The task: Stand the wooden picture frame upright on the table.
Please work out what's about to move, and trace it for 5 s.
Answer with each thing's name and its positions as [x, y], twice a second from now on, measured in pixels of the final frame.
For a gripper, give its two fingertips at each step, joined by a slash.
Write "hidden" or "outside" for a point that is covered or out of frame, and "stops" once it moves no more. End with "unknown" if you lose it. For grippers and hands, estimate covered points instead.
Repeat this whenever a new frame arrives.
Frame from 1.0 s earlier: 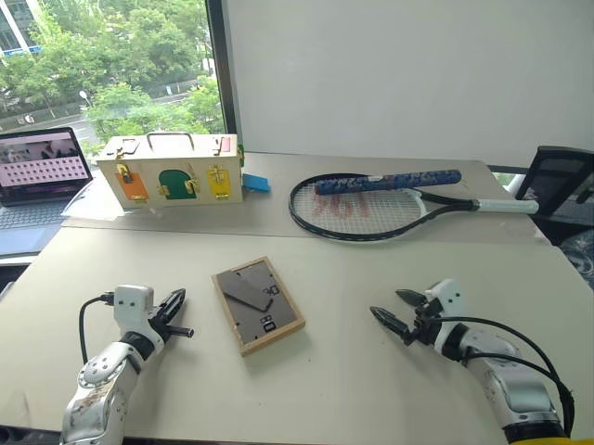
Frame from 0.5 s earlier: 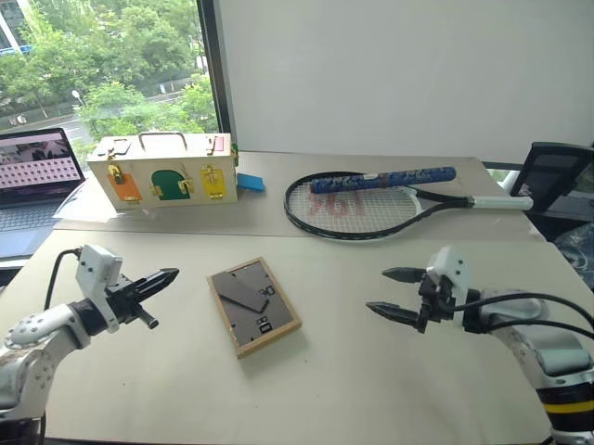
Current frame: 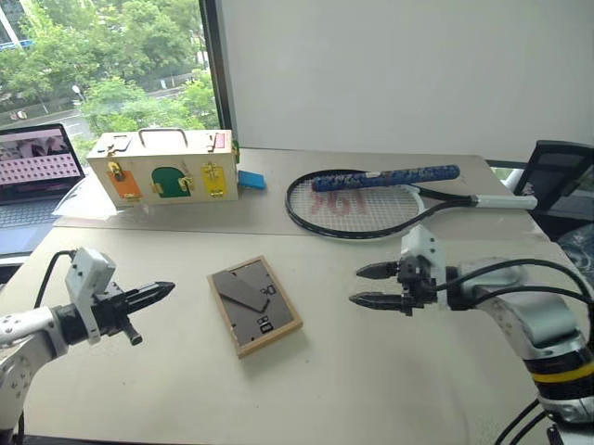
wooden picture frame: [255, 305] [265, 306] [275, 311] [274, 314] [274, 316] [274, 318] [280, 316] [279, 314] [286, 307] [289, 291] [290, 287]
left gripper: [172, 283]/[175, 286] [207, 298]/[210, 302] [238, 311]/[240, 315] [237, 315]/[237, 319] [236, 319]/[234, 322] [239, 330]/[232, 334] [266, 335]/[254, 340] [271, 334]/[263, 339] [270, 328]/[264, 335] [274, 313]/[267, 320] [277, 310]/[270, 316]
right gripper: [355, 273]/[349, 298] [329, 296]/[326, 309] [310, 324]/[309, 329] [321, 319]/[320, 324] [333, 314]/[332, 319] [338, 318]/[337, 322] [316, 328]/[315, 334] [315, 325]/[314, 332] [319, 321]/[319, 327] [337, 257]/[331, 283] [303, 271]/[296, 300]

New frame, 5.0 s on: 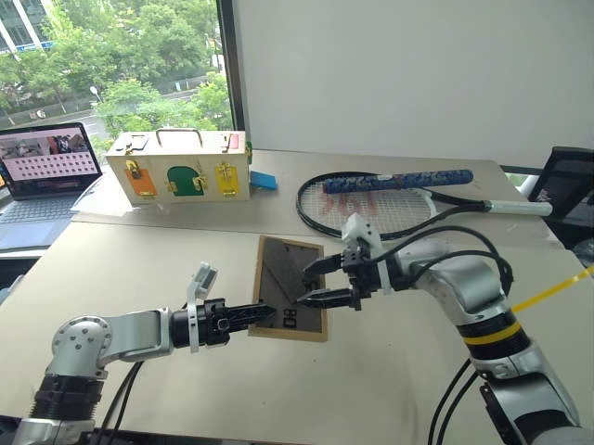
wooden picture frame: [290, 287] [291, 286] [291, 280] [295, 277] [298, 275] [298, 273] [289, 228] [303, 223] [295, 250] [297, 266] [299, 267]
left gripper: [277, 310]/[270, 316] [278, 309]/[271, 315] [277, 301]/[270, 308] [278, 298]/[272, 305] [280, 295]/[273, 302] [278, 296]/[272, 303] [197, 248]/[217, 257] [197, 254]/[222, 284] [201, 266]/[223, 298] [203, 268]/[223, 301] [208, 268]/[227, 299]
right gripper: [303, 271]/[296, 300] [301, 262]/[287, 307] [340, 240]/[332, 280] [335, 247]/[328, 258] [330, 254]/[325, 236] [329, 249]/[323, 233] [323, 236]/[329, 217] [322, 259]/[318, 270] [312, 281]/[307, 289] [315, 295]/[309, 306] [333, 288]/[321, 309]

